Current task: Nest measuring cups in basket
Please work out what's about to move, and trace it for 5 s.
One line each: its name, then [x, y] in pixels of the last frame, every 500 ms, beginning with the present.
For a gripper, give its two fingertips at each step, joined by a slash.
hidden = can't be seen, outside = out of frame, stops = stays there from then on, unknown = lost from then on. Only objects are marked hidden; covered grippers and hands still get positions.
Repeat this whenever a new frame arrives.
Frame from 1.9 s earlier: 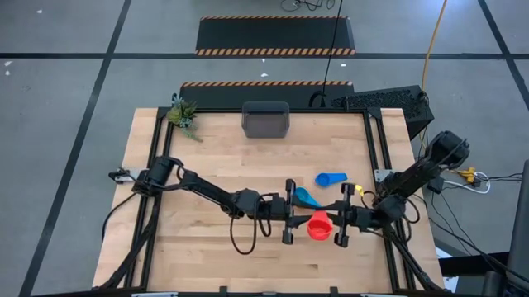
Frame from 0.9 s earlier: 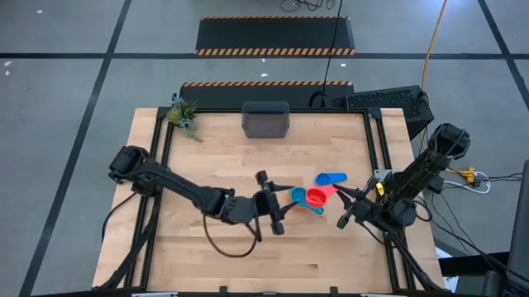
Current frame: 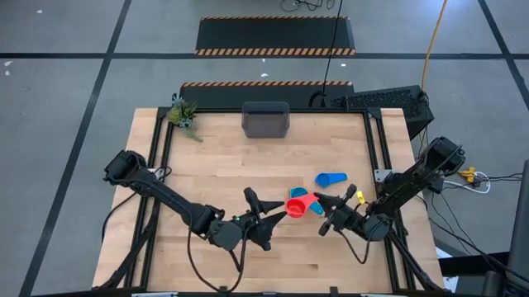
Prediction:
red measuring cup: [299, 205] [298, 205] [298, 205] [298, 206] [298, 207] [298, 208] [298, 211] [296, 212] [292, 211] stops
robot's left gripper: [285, 203]/[287, 211] [285, 204]/[286, 210] [288, 208]/[288, 210] [283, 207]/[284, 216] [288, 212]/[288, 216] [290, 213]/[290, 215] [289, 217]/[289, 217] [287, 217]/[287, 218] [277, 208]/[278, 208] [269, 214]/[269, 214] [270, 214]/[270, 214]
robot's right gripper: [314, 193]/[314, 193] [312, 193]/[312, 193] [309, 194]/[309, 194] [308, 194]/[308, 194] [309, 194]/[309, 194] [308, 194]/[308, 194] [309, 196]/[310, 194] [320, 209]/[324, 200] [331, 208]/[335, 200] [323, 208]/[326, 198] [320, 205]/[323, 194]

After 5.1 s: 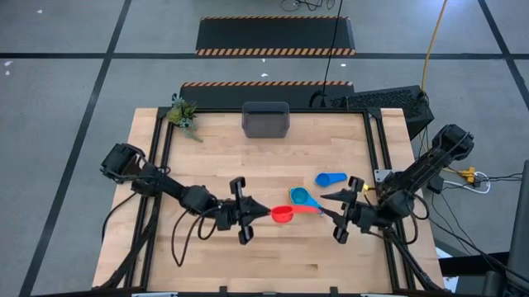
red measuring cup: [288, 213] [289, 213] [290, 214] [300, 209] [311, 205] [310, 204] [307, 204] [307, 200] [306, 197] stops
robot's left gripper: [271, 213]/[271, 213] [273, 210]/[273, 210] [272, 213]/[272, 213] [270, 192]/[274, 204] [260, 171]/[270, 186] stops
robot's right gripper: [318, 206]/[322, 196] [314, 213]/[316, 203] [315, 211]/[315, 211] [323, 208]/[323, 208] [333, 214]/[333, 214] [327, 215]/[327, 215] [319, 214]/[319, 214] [319, 208]/[319, 208] [318, 206]/[318, 206] stops

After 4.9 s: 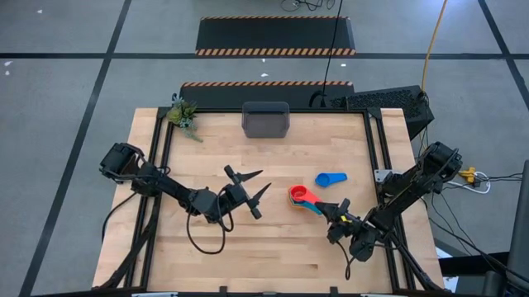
robot's right gripper: [315, 204]/[315, 204] [315, 204]/[315, 203] [314, 208]/[314, 205] [313, 213]/[314, 208] [319, 214]/[318, 207] [321, 215]/[320, 208] [323, 201]/[324, 193] [323, 199]/[323, 193] [323, 206]/[322, 199] [322, 209]/[321, 202] [327, 205]/[326, 198]

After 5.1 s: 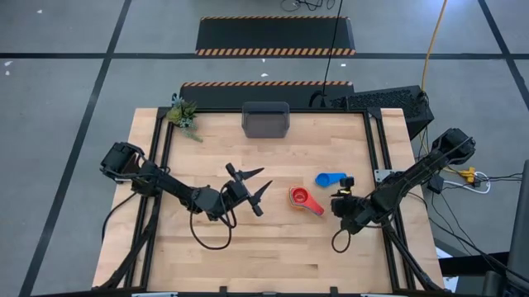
blue measuring cup: [330, 179] [330, 179] [330, 179] [330, 179] [329, 177] [328, 175] [321, 184] [315, 193] [309, 202] [305, 207] [303, 208]
robot's left gripper: [264, 169]/[272, 180] [265, 170]/[273, 182] [265, 170]/[273, 182] [265, 170]/[273, 182] [265, 170]/[273, 182] [265, 170]/[273, 182] [266, 167]/[273, 179] [268, 167]/[276, 179] [281, 181]/[286, 195] [289, 193]/[292, 207] [290, 197]/[291, 207]
robot's right gripper: [329, 202]/[329, 196] [340, 186]/[342, 179] [335, 184]/[339, 173] [335, 181]/[339, 169] [335, 179]/[338, 170] [337, 173]/[337, 173] [327, 175]/[327, 175] [322, 183]/[322, 183] [318, 200]/[318, 200] [313, 205]/[313, 205] [312, 206]/[312, 206]

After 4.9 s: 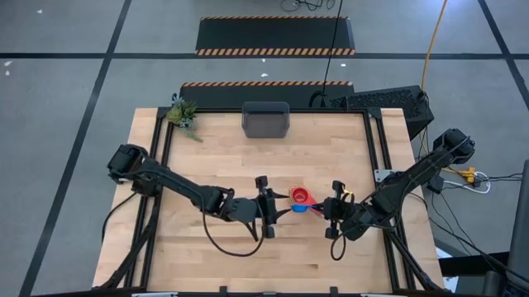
blue measuring cup: [303, 208] [303, 208] [304, 208] [299, 206] [287, 203] [274, 199] [273, 198] [280, 201] [286, 203] [292, 204] [299, 203]
robot's left gripper: [289, 196]/[291, 208] [292, 198]/[293, 206] [293, 203]/[293, 204] [294, 205]/[294, 205] [285, 205]/[285, 205] [257, 199]/[257, 199] [258, 198]/[258, 198] [269, 201]/[269, 201] [273, 202]/[273, 202] [274, 199]/[274, 199] [288, 200]/[288, 200]
robot's right gripper: [312, 206]/[312, 206] [311, 207]/[311, 207] [311, 207]/[311, 207] [312, 209]/[313, 207] [324, 216]/[325, 203] [326, 212]/[328, 199] [321, 211]/[324, 198] [325, 211]/[327, 197] [326, 208]/[328, 195] [325, 210]/[327, 196] [317, 214]/[320, 199]

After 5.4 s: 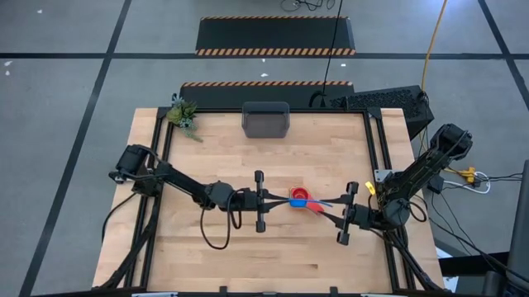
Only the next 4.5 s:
blue measuring cup: [304, 203] [304, 203] [303, 204] [303, 203] [310, 200] [314, 205] [312, 210] [305, 205] [302, 211] [304, 202]
robot's left gripper: [289, 201]/[289, 201] [289, 202]/[289, 202] [288, 201]/[288, 201] [288, 202]/[288, 202] [282, 185]/[286, 198] [271, 176]/[276, 188] stops
robot's right gripper: [318, 210]/[320, 201] [323, 206]/[324, 204] [327, 208]/[329, 201] [328, 204]/[328, 204] [335, 200]/[335, 200] [341, 207]/[341, 207] [342, 211]/[342, 211] [329, 211]/[329, 211] [320, 220]/[320, 220] [319, 212]/[319, 212]

